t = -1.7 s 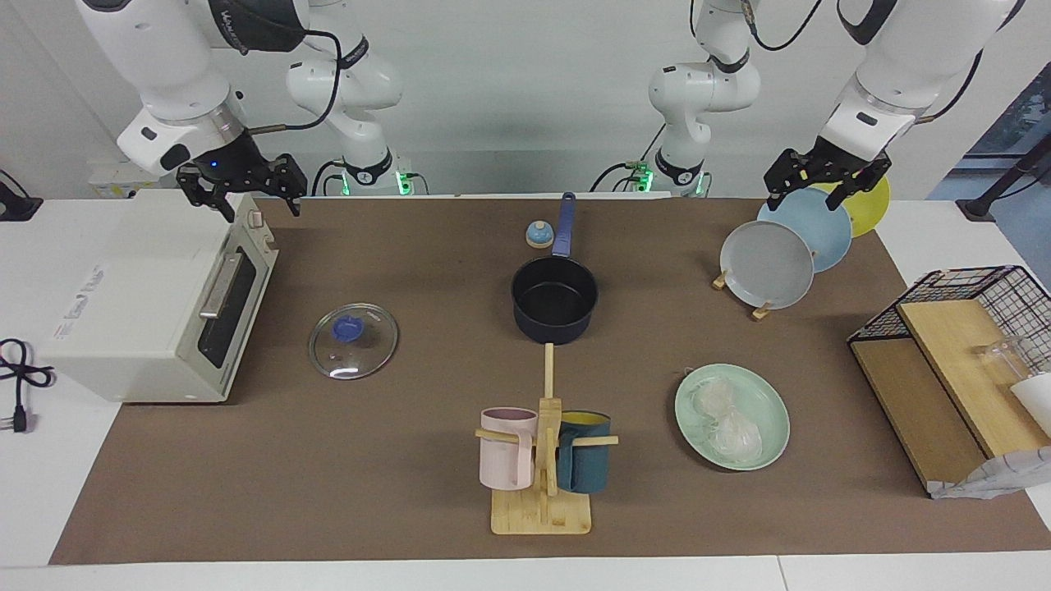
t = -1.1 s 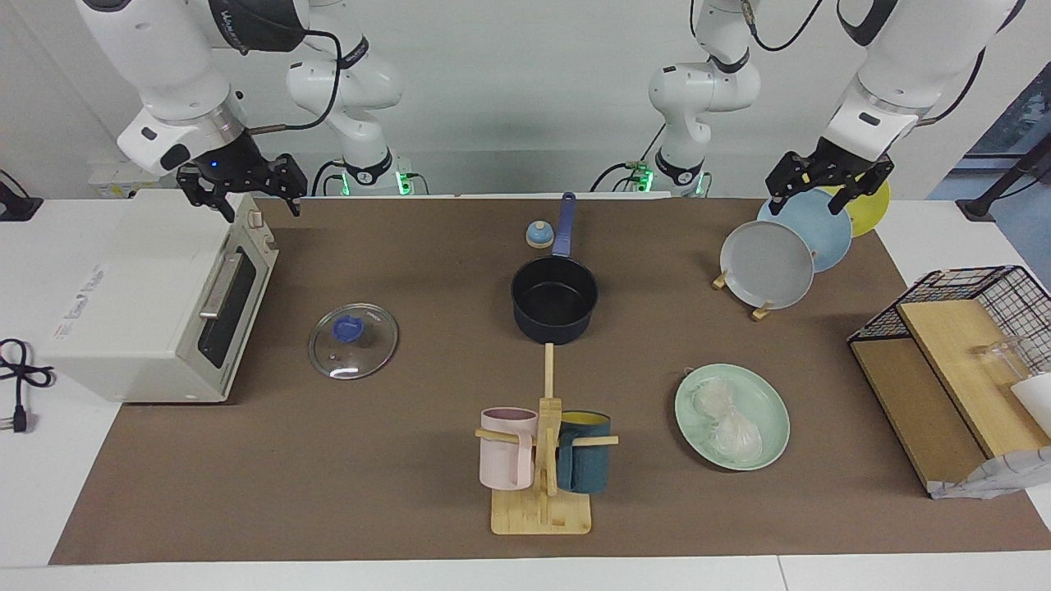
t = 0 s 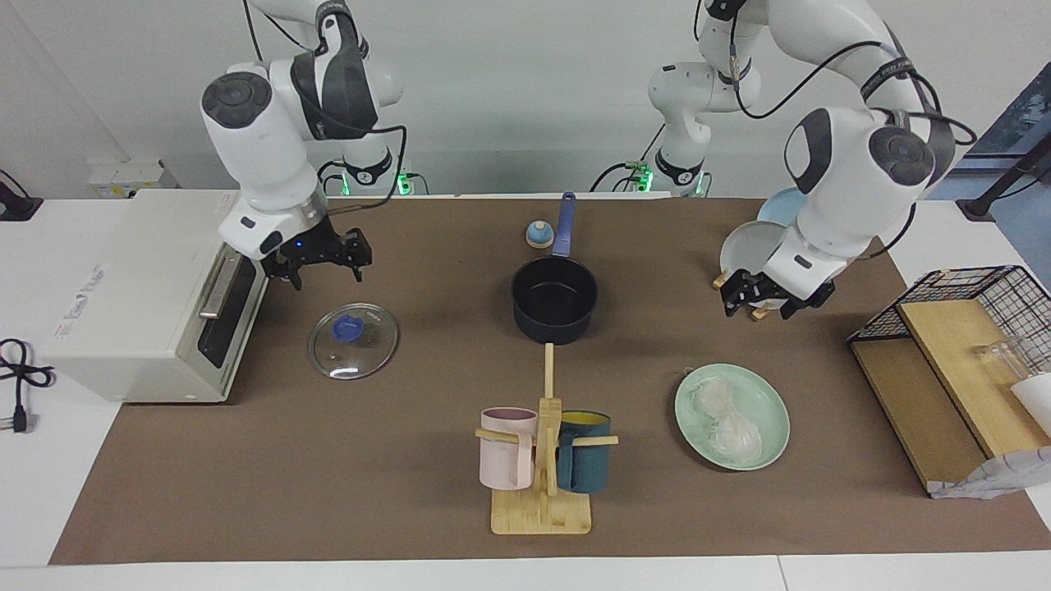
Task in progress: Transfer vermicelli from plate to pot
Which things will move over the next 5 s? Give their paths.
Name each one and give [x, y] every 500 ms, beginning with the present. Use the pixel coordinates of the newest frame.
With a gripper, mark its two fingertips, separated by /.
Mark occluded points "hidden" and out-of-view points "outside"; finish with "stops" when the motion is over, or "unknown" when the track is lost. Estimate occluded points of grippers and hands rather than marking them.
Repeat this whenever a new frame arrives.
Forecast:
glass lid with blue knob: [353, 340] [353, 340] [353, 340] [353, 340] [352, 340] [351, 339] [349, 333] [343, 310] [366, 305] [396, 298] [415, 294]
white vermicelli bundle: [728, 422] [728, 422] [728, 422] [728, 422] [729, 425] [730, 380] [706, 324] [589, 259] [542, 274] [547, 295] [553, 304]
robot's left gripper: [733, 312]/[784, 314] [715, 382]/[762, 383] [711, 409]/[758, 410] [707, 414]/[754, 416] [723, 418]/[736, 419] [731, 402]/[744, 403] [718, 304]/[730, 304] [586, 243]/[599, 244] [535, 262]/[546, 263] [543, 291]/[554, 292] [550, 302]/[567, 303]
robot's right gripper: [301, 284]/[356, 277] [326, 328]/[374, 317] [330, 338]/[376, 325] [331, 342]/[373, 329] [330, 342]/[368, 331] [335, 341]/[365, 332] [329, 336]/[361, 326] [324, 310]/[359, 299] [348, 303]/[383, 293] [374, 297]/[409, 288] [400, 288]/[436, 282]

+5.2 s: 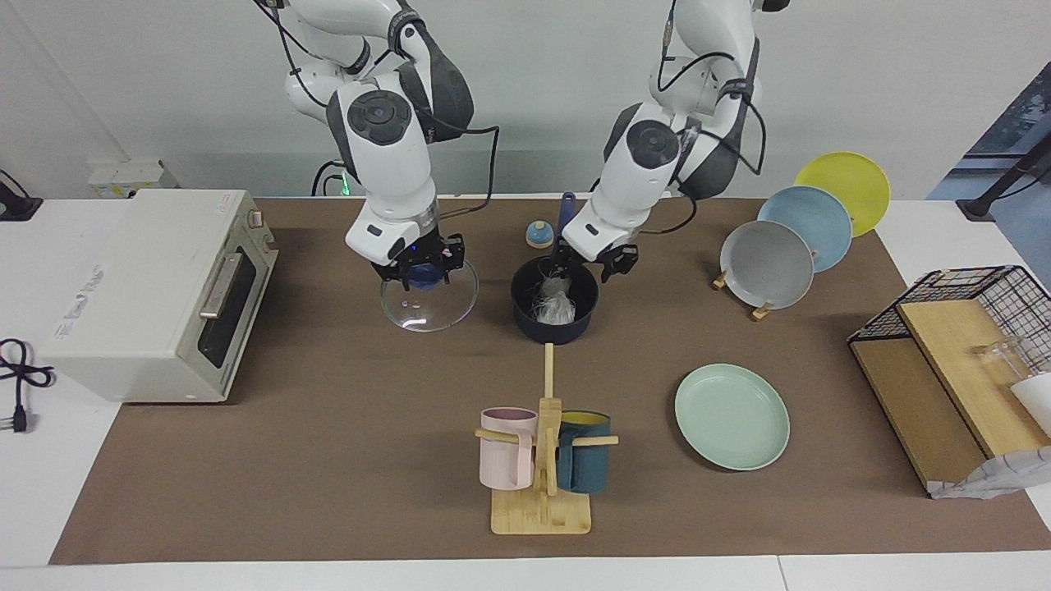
glass lid with blue knob: [429, 291] [514, 267] [548, 275] [556, 291] stops
robot's left gripper: [564, 278]/[600, 282] [666, 228]/[716, 233] [727, 223]/[778, 226] [752, 217]/[807, 217] [771, 208]/[827, 208] [764, 220]/[819, 220] [762, 217]/[818, 216] stops
robot's right gripper: [409, 287]/[444, 281] [504, 259]/[538, 254] [539, 277]/[569, 273] [546, 283]/[577, 278] [543, 284]/[573, 280] [541, 285]/[572, 281] [541, 285]/[571, 281] [541, 285]/[572, 281] [508, 286]/[556, 283] [350, 255]/[407, 257] [259, 211]/[320, 209]

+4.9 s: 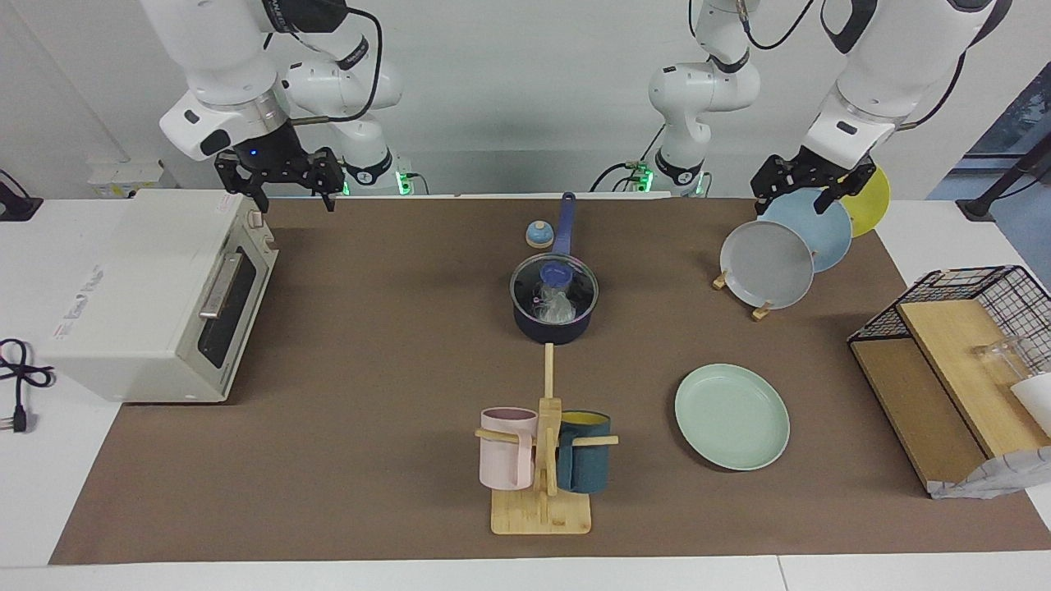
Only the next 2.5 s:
robot's right gripper: [268, 209]/[329, 208] [257, 219]/[318, 218] [255, 215]/[315, 214] [244, 213]/[304, 213] stops

